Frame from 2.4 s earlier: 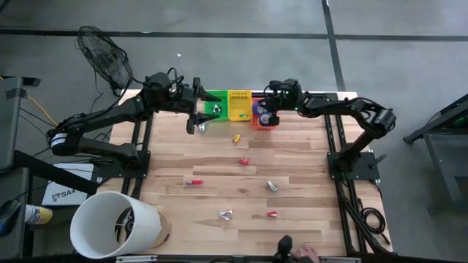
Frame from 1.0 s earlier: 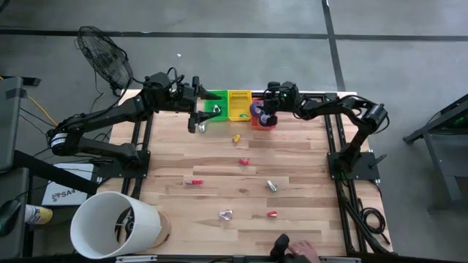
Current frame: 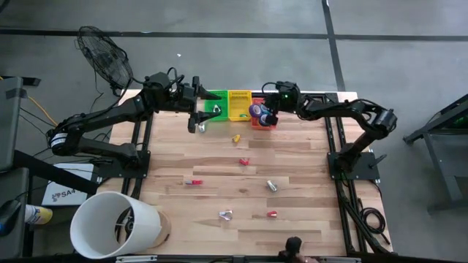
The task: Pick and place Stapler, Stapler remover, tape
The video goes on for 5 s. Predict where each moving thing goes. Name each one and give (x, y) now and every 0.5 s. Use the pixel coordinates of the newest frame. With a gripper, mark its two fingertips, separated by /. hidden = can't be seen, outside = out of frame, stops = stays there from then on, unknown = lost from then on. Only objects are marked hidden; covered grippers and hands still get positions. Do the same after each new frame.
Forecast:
robot's right gripper: (261, 103)/(262, 100) (262, 110)/(262, 110) (259, 113)/(259, 113) (259, 110)/(259, 110) (259, 112)/(259, 112) (260, 108)/(260, 108) (255, 109)/(255, 109) (253, 108)/(253, 108) (257, 113)/(257, 113) (255, 108)/(255, 108) (254, 131)/(254, 129)

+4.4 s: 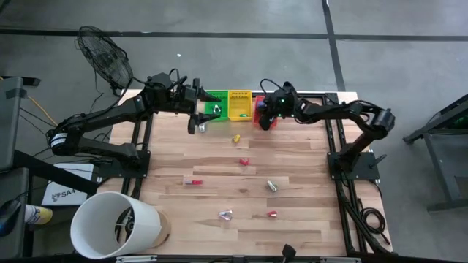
robot's left gripper: (221, 101)/(220, 116) (220, 104)/(219, 119) (220, 109)/(217, 124) (218, 117)/(214, 131) (217, 121)/(212, 134) (217, 124)/(211, 137) stops
robot's right gripper: (255, 109)/(255, 109) (252, 124)/(252, 124) (261, 145)/(264, 142) (266, 168)/(272, 164) (255, 170)/(260, 166) (257, 167)/(263, 164) (263, 175)/(272, 169) (270, 186)/(281, 178) (267, 190)/(278, 183) stops

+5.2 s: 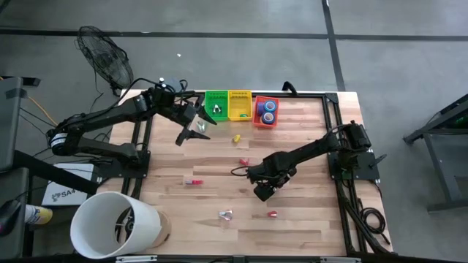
robot's left gripper: (216, 125)/(210, 138) (216, 125)/(210, 139) (216, 125)/(210, 138) (217, 121)/(212, 135) (220, 110)/(217, 124) (221, 98)/(220, 113) (221, 95)/(221, 110) (221, 101)/(221, 106) (221, 100)/(221, 104) (224, 95)/(226, 99) (216, 96)/(218, 98)
robot's right gripper: (270, 192)/(278, 186) (273, 191)/(276, 188) (262, 188)/(265, 185) (250, 159)/(252, 155) (230, 125)/(231, 121) (225, 112)/(225, 107) (221, 107)/(221, 102) (220, 107)/(220, 101) (223, 107)/(224, 96) (252, 89)/(257, 76) (270, 85)/(277, 74)

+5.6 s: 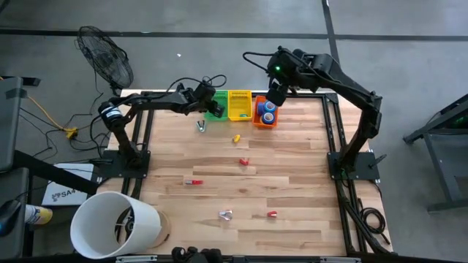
robot's left gripper: (212, 103)/(215, 105) (209, 101)/(219, 106) (201, 104)/(211, 111) (194, 118)/(204, 124) (192, 128)/(204, 131) (193, 133)/(205, 135) (195, 134)/(205, 134) (199, 136)/(202, 137) (196, 141)/(196, 141) (192, 141)/(192, 142) (191, 140)/(198, 142)
robot's right gripper: (274, 84)/(282, 73) (274, 86)/(280, 75) (274, 88)/(281, 76) (280, 83)/(287, 71) (291, 74)/(299, 63) (291, 72)/(299, 61) (290, 71)/(299, 60) (291, 71)/(299, 60) (290, 72)/(298, 60) (290, 72)/(298, 60) (287, 75)/(294, 63)

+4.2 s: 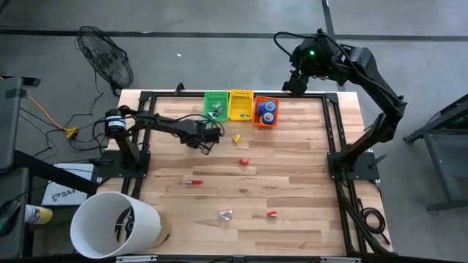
robot's left gripper: (190, 142)/(190, 142) (192, 141)/(195, 142) (191, 138)/(199, 140) (191, 125)/(199, 129) (191, 107)/(197, 115) (186, 104)/(191, 112) (184, 107)/(189, 116) stops
robot's right gripper: (290, 72)/(298, 60) (290, 72)/(298, 60) (287, 74)/(294, 62) (272, 91)/(278, 80) (232, 122)/(237, 113) (207, 132)/(213, 124) (200, 134)/(207, 127) (204, 132)/(212, 127) (203, 134)/(211, 128) (203, 131)/(211, 125) (203, 128)/(211, 123)

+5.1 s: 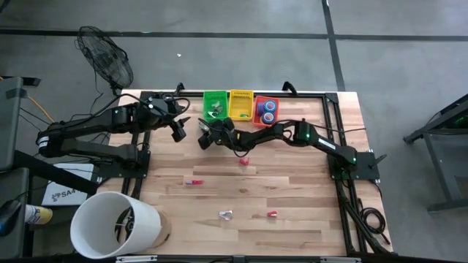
silver and teal staple remover: (203, 126) (203, 126) (206, 127) (215, 109) (216, 101) (216, 102) (215, 109) stops
robot's right gripper: (204, 129)/(210, 124) (203, 133)/(205, 131) (201, 134)/(203, 131) (220, 112)/(222, 109) (214, 103)/(216, 101) (214, 104)/(217, 101) (213, 105)/(219, 101) (229, 117)/(233, 109) (247, 136)/(243, 127) (242, 139)/(237, 130) (239, 141)/(234, 134)

